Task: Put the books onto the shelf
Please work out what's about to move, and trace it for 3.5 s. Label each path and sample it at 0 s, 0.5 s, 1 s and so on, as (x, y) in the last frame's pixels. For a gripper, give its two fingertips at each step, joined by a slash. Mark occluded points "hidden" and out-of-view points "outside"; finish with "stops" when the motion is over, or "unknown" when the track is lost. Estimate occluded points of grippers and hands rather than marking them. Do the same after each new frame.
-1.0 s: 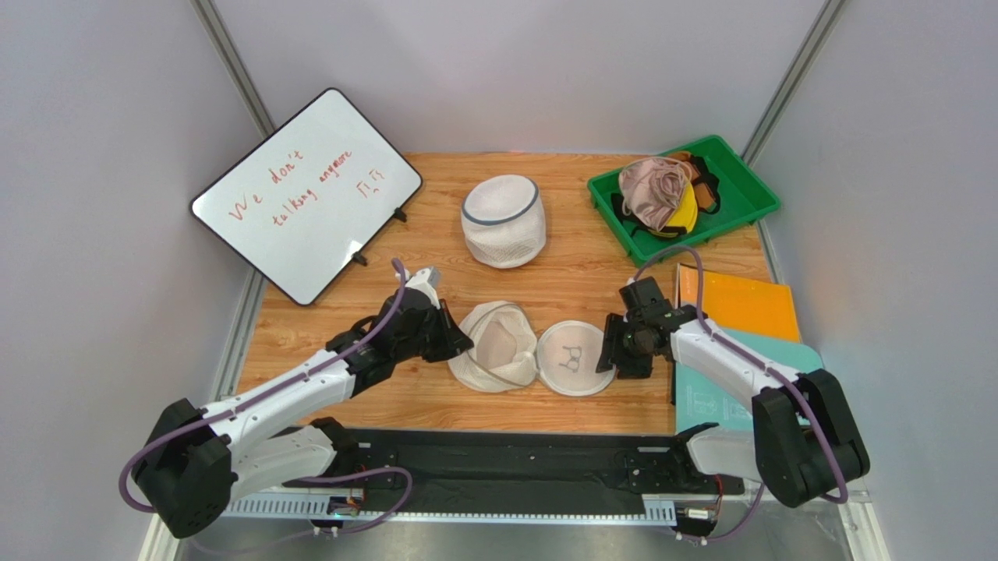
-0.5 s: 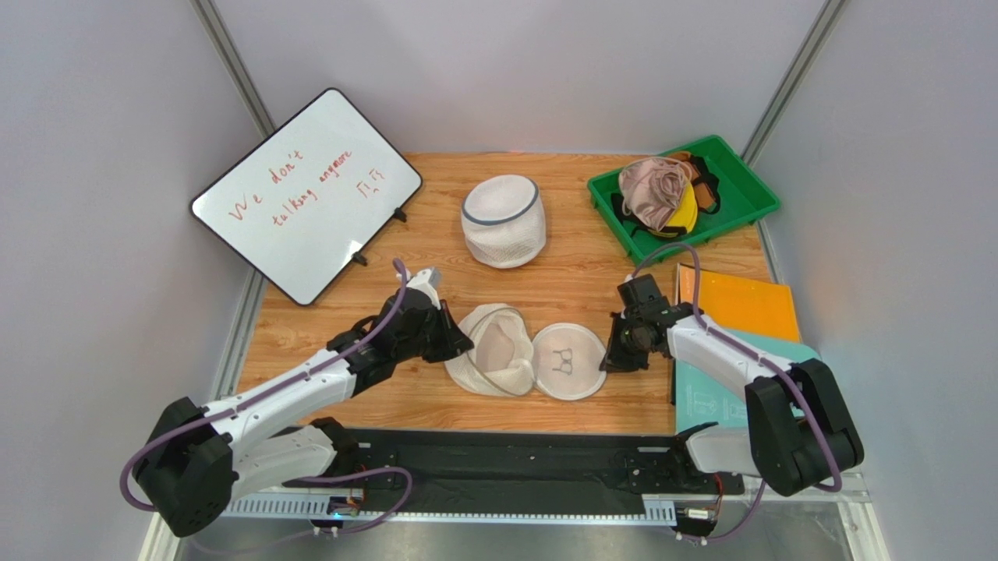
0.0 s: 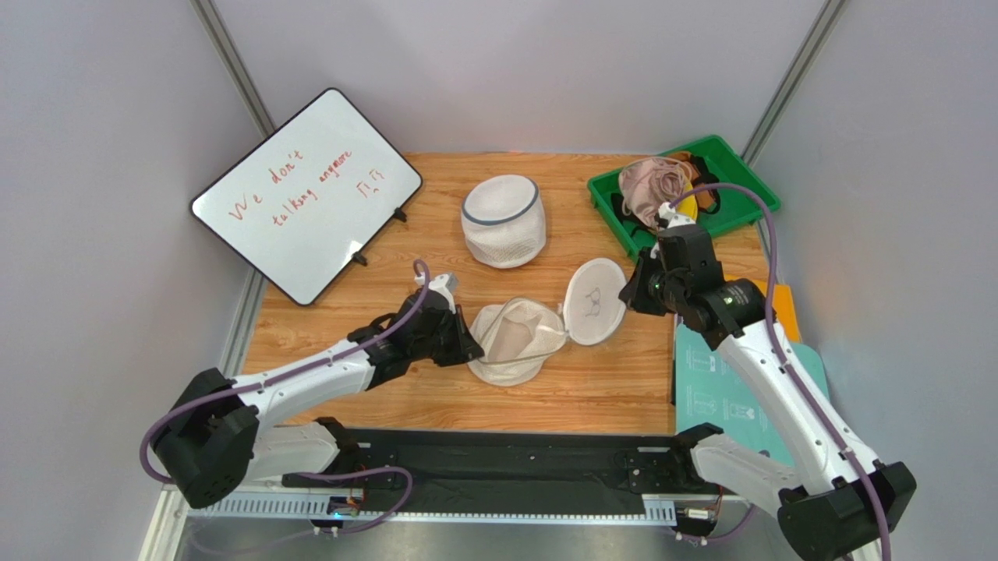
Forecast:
white mesh laundry bag with round lid: (540, 329) (520, 339) (503, 347) stops
robot's left gripper: (483, 352)/(483, 352) (487, 349)/(487, 349) (491, 345)/(491, 345) (461, 336)/(482, 333) (436, 353)/(461, 349) (423, 352)/(455, 347) (394, 337)/(431, 329) (362, 328)/(401, 317)
robot's right gripper: (624, 296)/(624, 296) (556, 308)/(556, 308) (506, 333)/(506, 333) (508, 331)/(508, 331) (488, 355)/(502, 344) (485, 360)/(521, 330) (569, 319)/(612, 310) (633, 300)/(676, 309)

